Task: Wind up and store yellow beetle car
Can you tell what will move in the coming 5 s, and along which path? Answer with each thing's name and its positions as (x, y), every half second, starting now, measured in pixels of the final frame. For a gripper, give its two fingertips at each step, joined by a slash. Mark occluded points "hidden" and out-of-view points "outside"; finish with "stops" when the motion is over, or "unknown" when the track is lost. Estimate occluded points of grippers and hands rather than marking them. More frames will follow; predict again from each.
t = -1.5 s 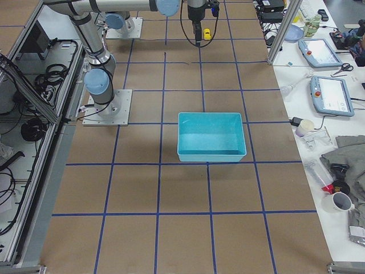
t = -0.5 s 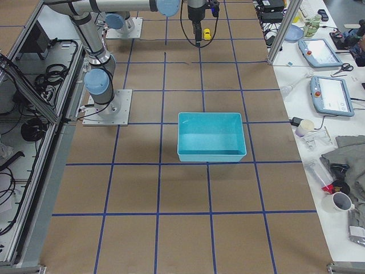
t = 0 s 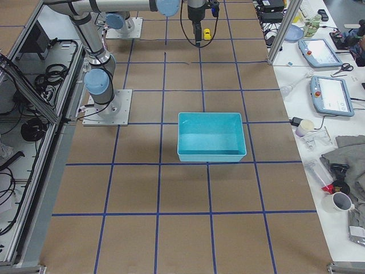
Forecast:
robot's left gripper: outside/(195, 0) outside/(196, 2) outside/(197, 2) outside outside outside/(197, 1) outside/(198, 2) outside/(199, 4) (207, 7)/(199, 12) (215, 14)/(203, 17) (214, 24)/(202, 24)

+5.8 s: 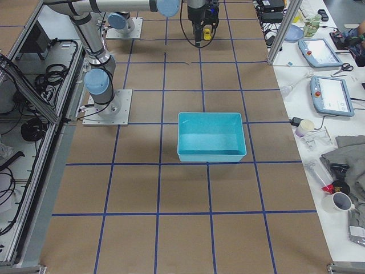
yellow toy beetle car: (207, 34) (207, 34) (207, 33) (207, 31) (206, 28) (205, 25) (207, 31) (208, 40) (215, 73) (221, 101) (223, 108)
robot's left gripper: (211, 34)/(202, 34) (211, 33)/(202, 33) (210, 33)/(204, 33) (209, 31)/(204, 31) (208, 27)/(203, 27) (208, 24)/(203, 24) (209, 23)/(201, 23) (211, 22)/(201, 22) (212, 21)/(202, 22) (211, 17)/(201, 18) (209, 9)/(201, 11)

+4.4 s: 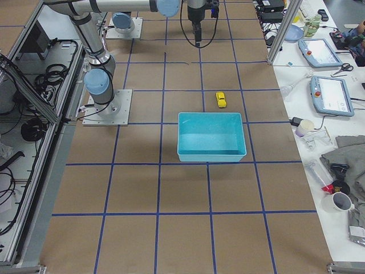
yellow toy beetle car: (221, 99) (223, 107) (224, 112) (224, 112) (224, 112) (224, 112) (224, 112) (224, 111) (226, 104) (227, 97) (224, 104)
robot's left gripper: (211, 19)/(202, 19) (209, 11)/(201, 12) (209, 3)/(201, 6) outside outside outside outside stops
robot's right gripper: (196, 35)/(198, 47) (196, 35)/(198, 47) (198, 39)/(203, 50) (207, 53)/(218, 62) (211, 78)/(226, 83) (216, 94)/(232, 94) (218, 107)/(233, 105) (218, 113)/(231, 111) (221, 112)/(228, 111) (223, 96)/(230, 95) (220, 99)/(229, 98)

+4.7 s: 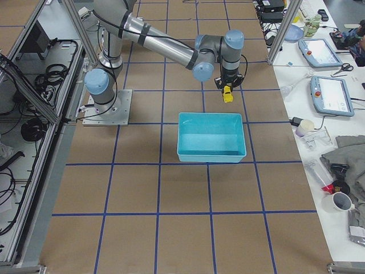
yellow toy beetle car: (228, 94) (221, 109) (215, 124) (210, 135) (209, 138) stops
robot's right gripper: (223, 93)/(230, 92) (218, 105)/(227, 105) (212, 122)/(220, 123) (205, 135)/(213, 135) (203, 138)/(212, 139) (200, 131)/(217, 132) (197, 108)/(216, 110) (192, 90)/(213, 94) (195, 69)/(213, 77) (197, 46)/(212, 55) (196, 31)/(207, 41)

